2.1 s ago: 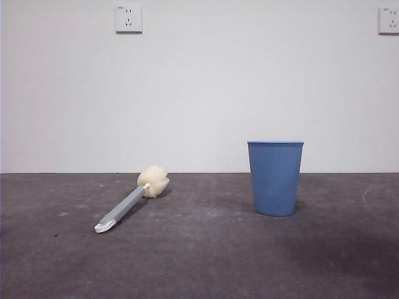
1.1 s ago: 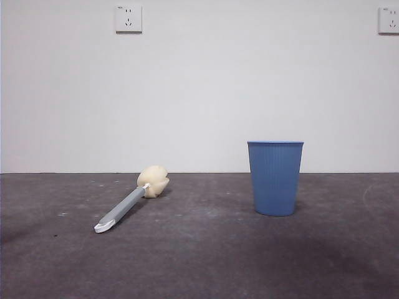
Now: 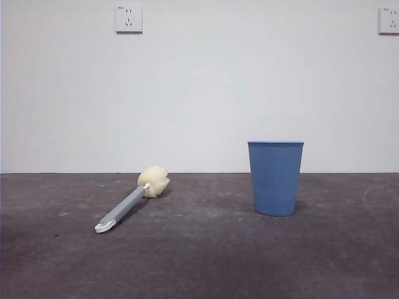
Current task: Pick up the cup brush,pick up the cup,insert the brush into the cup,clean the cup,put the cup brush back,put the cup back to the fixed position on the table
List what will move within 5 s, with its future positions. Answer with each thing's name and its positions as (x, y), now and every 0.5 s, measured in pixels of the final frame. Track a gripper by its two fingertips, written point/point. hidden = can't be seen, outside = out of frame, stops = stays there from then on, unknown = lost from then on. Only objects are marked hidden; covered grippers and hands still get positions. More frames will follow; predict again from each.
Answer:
cup brush with grey handle and sponge head: (135, 196) (135, 196) (135, 196) (135, 196) (135, 196) (135, 196) (135, 196) (135, 194) (145, 155) (115, 66) (102, 45)
left gripper: outside outside outside outside (77, 146)/(135, 138) (93, 208)/(149, 209) (91, 213)/(142, 215) (109, 213)/(128, 216) (108, 170)/(124, 174) (77, 80)/(84, 83) (61, 56)/(65, 59)
right gripper: outside outside outside outside outside outside outside outside outside (278, 151)/(338, 169) (258, 171)/(313, 181)

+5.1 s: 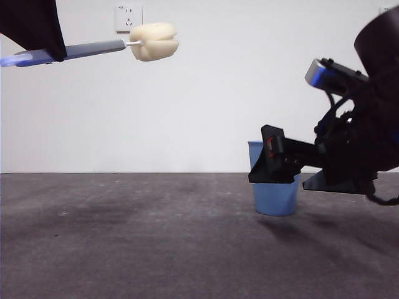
cup brush with grey handle and sponge head: (100, 47) (100, 48) (100, 48) (100, 59) (112, 88) (143, 133) (180, 163) (161, 164) (162, 158) (165, 156) (143, 149)
blue ribbed plastic cup: (275, 178) (275, 178) (272, 176) (274, 164) (292, 127) (319, 146) (291, 157) (309, 155) (298, 151) (295, 147) (323, 117)
left gripper: (59, 58)/(62, 61) (59, 58)/(62, 61) (58, 58)/(61, 61) (41, 67)/(44, 71) (18, 93)/(19, 96) (39, 135)/(37, 139) (102, 174)/(97, 178) (77, 172)/(72, 176) (81, 165)/(76, 169) (83, 166)/(78, 170) (72, 160)/(72, 163)
right gripper: (249, 179)/(303, 186) (247, 191)/(291, 195) (246, 183)/(279, 186) (250, 174)/(282, 175) (279, 153)/(307, 146) (331, 183)/(334, 170) (315, 197)/(295, 173) (330, 193)/(311, 170) (318, 188)/(301, 166) (311, 187)/(298, 164) (323, 151)/(331, 135)

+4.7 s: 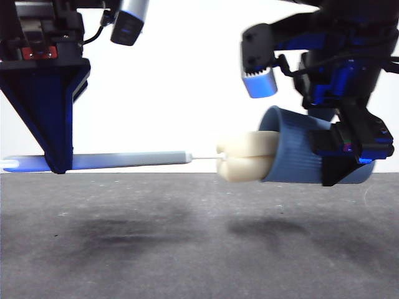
cup brush with grey handle and sponge head: (156, 159) (132, 139) (137, 163) (139, 188) (137, 193) stops
blue ribbed plastic cup: (314, 147) (331, 90) (322, 23) (318, 21) (313, 32) (281, 100) (275, 162) (274, 177) stops
left gripper: (65, 169)/(60, 173) (79, 152)/(83, 154) (105, 179)/(122, 182) (115, 209)/(130, 211) (99, 195)/(142, 184) (66, 60)/(108, 39) (40, 20)/(85, 1) (35, 17)/(81, 0) (33, 19)/(79, 0) (40, 17)/(85, 0) (49, 5)/(94, 0)
right gripper: (326, 185)/(317, 164) (321, 121)/(343, 109) (295, 35)/(346, 34) (289, 30)/(342, 32) (284, 41)/(336, 44) (256, 113)/(300, 116) (251, 171)/(290, 175) (250, 185)/(290, 188) (260, 199)/(307, 200) (294, 140)/(352, 161) outside

